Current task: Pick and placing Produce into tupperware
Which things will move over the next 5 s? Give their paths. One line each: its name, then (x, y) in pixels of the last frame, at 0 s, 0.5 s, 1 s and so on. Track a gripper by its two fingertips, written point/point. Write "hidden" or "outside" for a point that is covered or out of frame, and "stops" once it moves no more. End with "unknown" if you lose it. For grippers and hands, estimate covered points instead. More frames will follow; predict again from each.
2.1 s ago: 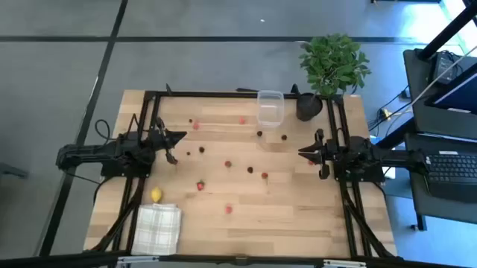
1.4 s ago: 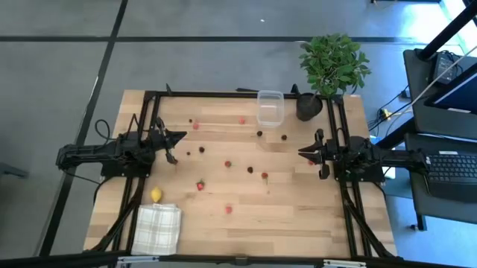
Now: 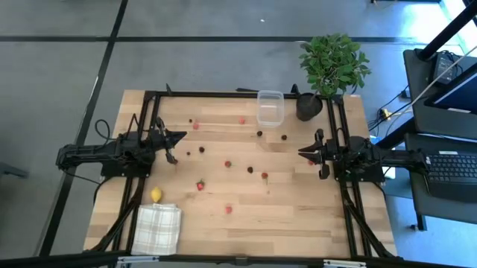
robot's right gripper: (298, 154)/(298, 151) (298, 154)/(298, 151) (298, 154)/(298, 151) (298, 154)/(298, 151) (299, 153)/(298, 151) (298, 154)/(298, 151) (299, 156)/(298, 149) (300, 154)/(299, 144) (298, 134)/(302, 127) (292, 131)/(297, 125) (282, 133)/(288, 128)

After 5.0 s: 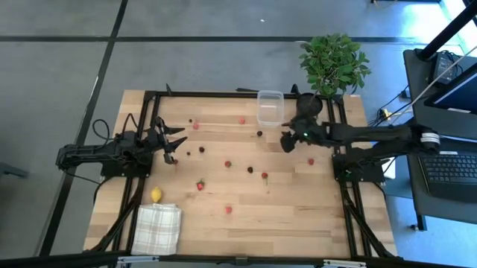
blackberry: (284, 137) hidden hidden hidden hidden hidden hidden hidden hidden hidden (264, 117)
robot's right gripper: (282, 133)/(288, 128) (283, 136)/(290, 130) (281, 141)/(287, 134) (282, 140)/(285, 137) (268, 139)/(270, 135) (259, 111)/(262, 107) (266, 111)/(269, 108) (266, 113)/(270, 110) (265, 114)/(271, 108) (268, 108)/(274, 100) (296, 138)/(303, 130)

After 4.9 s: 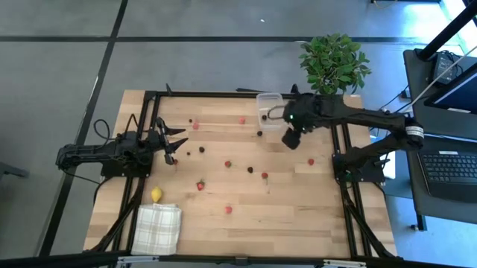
robot's right gripper: (290, 134)/(296, 126) (312, 152)/(321, 148) (307, 159)/(316, 156) (306, 164)/(314, 161) (304, 163)/(308, 161) (266, 132)/(269, 129) (271, 103)/(274, 100) (269, 110)/(272, 108) stops

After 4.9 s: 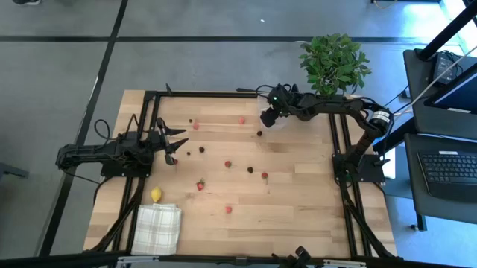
robot's right gripper: (268, 111)/(272, 107) (258, 123)/(261, 118) (264, 165)/(263, 158) (266, 176)/(265, 170) (264, 176)/(264, 170) (264, 174)/(264, 168) (264, 174)/(264, 168) (265, 175)/(264, 167) (264, 174)/(264, 166) (262, 172)/(262, 164) (261, 175)/(261, 160)

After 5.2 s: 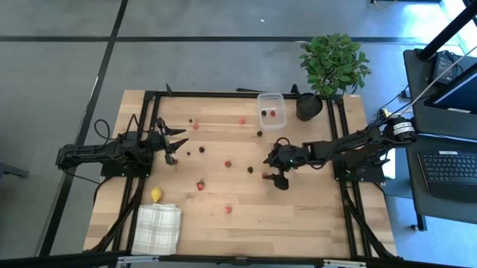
small strawberry: (265, 176) (265, 176) (265, 176) (265, 175) (263, 156) hidden hidden hidden hidden hidden hidden
robot's right gripper: (263, 178)/(263, 164) (263, 183)/(264, 170) (263, 180)/(264, 171) (263, 177)/(264, 172) (259, 165)/(259, 161) (265, 114)/(268, 110) (274, 105)/(276, 102) (270, 115)/(273, 112) stops

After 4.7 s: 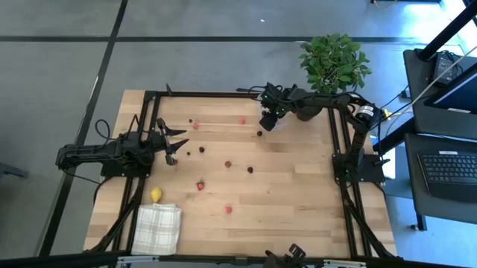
robot's right gripper: (269, 118)/(272, 114) (265, 112)/(268, 107) (261, 108)/(264, 102) (262, 134)/(259, 127) (258, 136)/(255, 130) (255, 139)/(252, 132) (256, 140)/(253, 134) (257, 136)/(255, 130) (258, 136)/(255, 130) (259, 138)/(254, 128) (260, 137)/(255, 126)

